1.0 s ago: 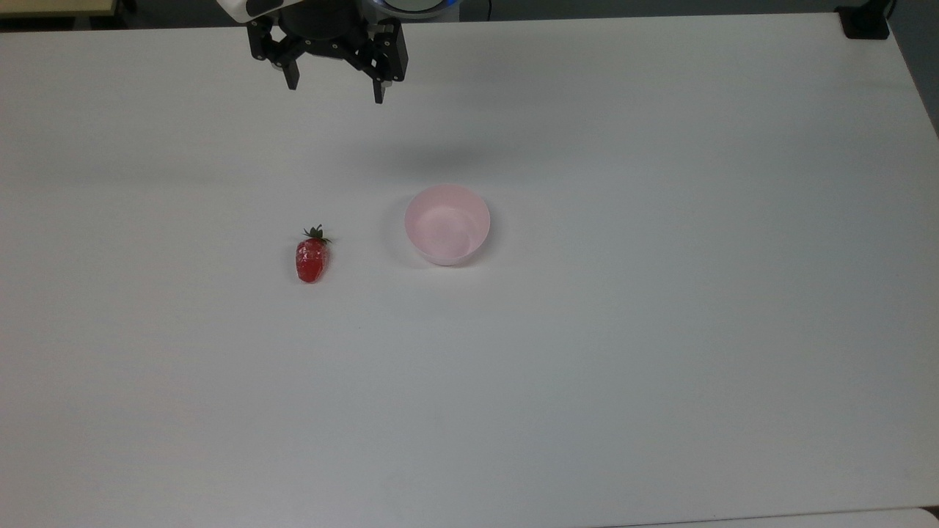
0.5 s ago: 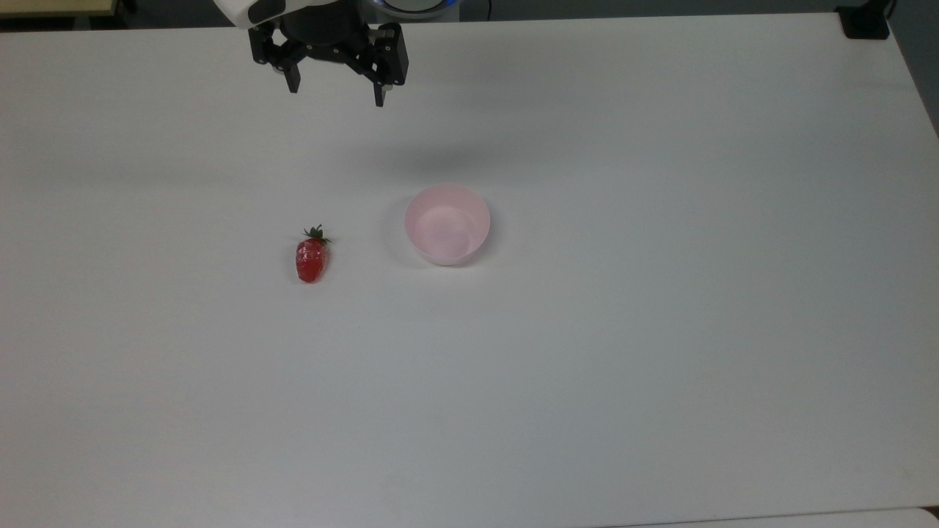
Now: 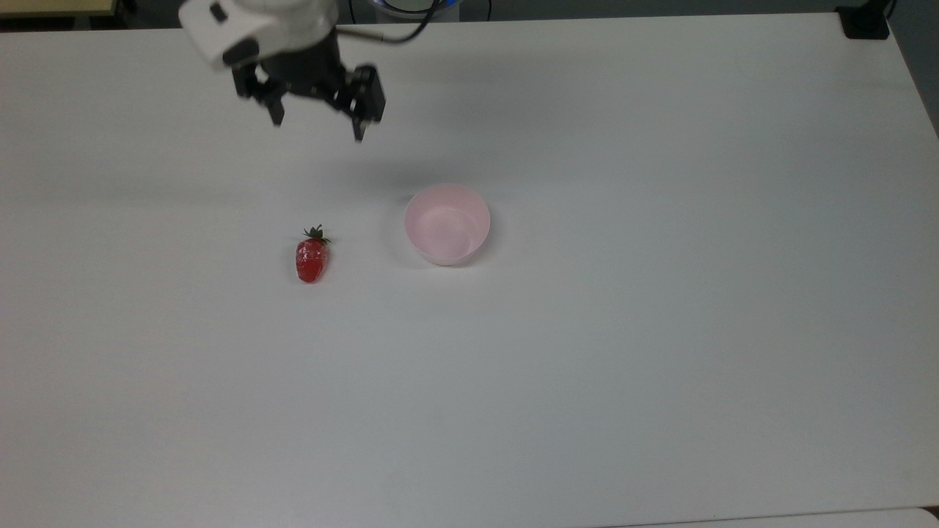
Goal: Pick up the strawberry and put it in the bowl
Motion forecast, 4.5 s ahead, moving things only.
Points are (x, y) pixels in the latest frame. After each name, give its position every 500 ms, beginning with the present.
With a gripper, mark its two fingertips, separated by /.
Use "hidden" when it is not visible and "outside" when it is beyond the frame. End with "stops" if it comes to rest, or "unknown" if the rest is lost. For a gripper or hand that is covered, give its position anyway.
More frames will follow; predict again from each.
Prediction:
red strawberry: (311, 257) (311, 257) (311, 257) (311, 257) (309, 258) (312, 253) (375, 213) (446, 203) (460, 235) (461, 235)
gripper: (283, 120)/(357, 132) (267, 214)/(328, 225) (274, 243)/(331, 253) (289, 254)/(335, 262) (299, 259)/(328, 264) (295, 261)/(324, 265) (365, 209)/(396, 210) (424, 197)/(464, 197) (409, 170)/(479, 169) (349, 80)/(428, 87)

